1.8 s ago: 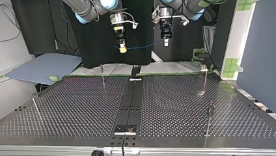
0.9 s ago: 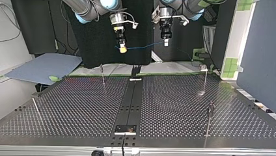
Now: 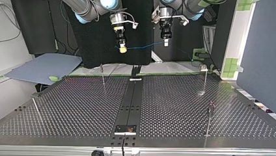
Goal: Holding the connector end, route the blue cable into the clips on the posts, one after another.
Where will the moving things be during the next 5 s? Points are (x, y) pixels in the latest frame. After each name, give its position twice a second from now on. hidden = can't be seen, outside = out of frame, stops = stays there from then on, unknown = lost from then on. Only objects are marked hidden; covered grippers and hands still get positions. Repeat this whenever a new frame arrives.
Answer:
blue cable: (153, 44) (153, 44) (153, 44) (153, 44) (153, 44) (154, 44) (154, 44) (153, 40) (156, 41) (159, 44) (165, 51)
robot's left gripper: (166, 45) (166, 45) (166, 45) (166, 45) (166, 45) (166, 45) (168, 44) (169, 40) (169, 43) (173, 45) (177, 54)
robot's right gripper: (123, 49) (123, 49) (123, 49) (123, 49) (123, 49) (124, 49) (124, 50) (124, 44) (126, 41) (132, 47) (134, 56)

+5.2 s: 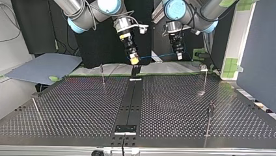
blue cable: (168, 54) (173, 63) (180, 70) (189, 76) (196, 82) (203, 89) (208, 97) (209, 100) (209, 101) (209, 101) (208, 103)
robot's left gripper: (180, 58) (189, 69) (200, 75) (213, 81) (218, 88) (227, 95) (229, 105) (230, 108) (231, 113) (233, 116) (237, 125)
robot's right gripper: (135, 60) (140, 66) (144, 73) (152, 80) (160, 86) (164, 90) (171, 95) (172, 98) (169, 99) (170, 100) (166, 105)

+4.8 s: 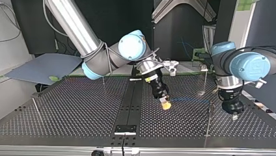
blue cable: (208, 102) (208, 106) (207, 110) (207, 110) (207, 109) (207, 109) (206, 110) (205, 108) (205, 106) stops
robot's left gripper: (235, 119) (232, 128) (228, 129) (230, 131) (228, 130) (233, 126) (224, 115) (222, 98) (225, 97) (218, 96) (212, 94)
robot's right gripper: (167, 103) (164, 107) (160, 110) (157, 114) (156, 113) (155, 111) (154, 114) (154, 113) stops

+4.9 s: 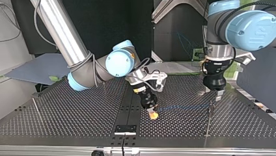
robot's left gripper: (213, 95) (210, 94) (207, 93) (199, 99) (198, 101) (195, 99) (200, 102) (197, 103) (195, 113) stops

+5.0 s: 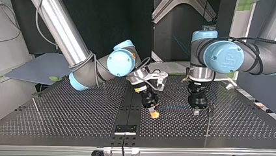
blue cable: (205, 106) (205, 104) (205, 103) (202, 102) (199, 101) (196, 101) (194, 100) (193, 99) (190, 99) (187, 94) (185, 90)
robot's left gripper: (196, 113) (188, 108) (175, 100) (170, 91) (161, 83) (160, 77) (152, 74) (149, 66) (145, 62) (140, 56) (136, 51)
robot's right gripper: (156, 111) (152, 107) (146, 97) (143, 90) (140, 82) (136, 78) (134, 72) (130, 65) (125, 58) (121, 51) (116, 52)

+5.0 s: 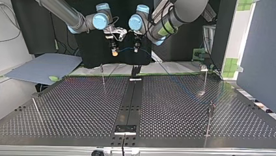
blue cable: (185, 90) (183, 87) (180, 86) (174, 87) (169, 88) (168, 86) (168, 85) (169, 84) (169, 83) (168, 85) (169, 85)
robot's left gripper: (136, 51) (130, 48) (124, 47) (114, 53) (114, 56) (113, 55) (108, 58) (105, 57) (106, 58) (106, 60) (105, 61)
robot's right gripper: (116, 52) (109, 53) (106, 54) (102, 52) (95, 52) (91, 54) (90, 53) (88, 56) (90, 56) (90, 59) (88, 61)

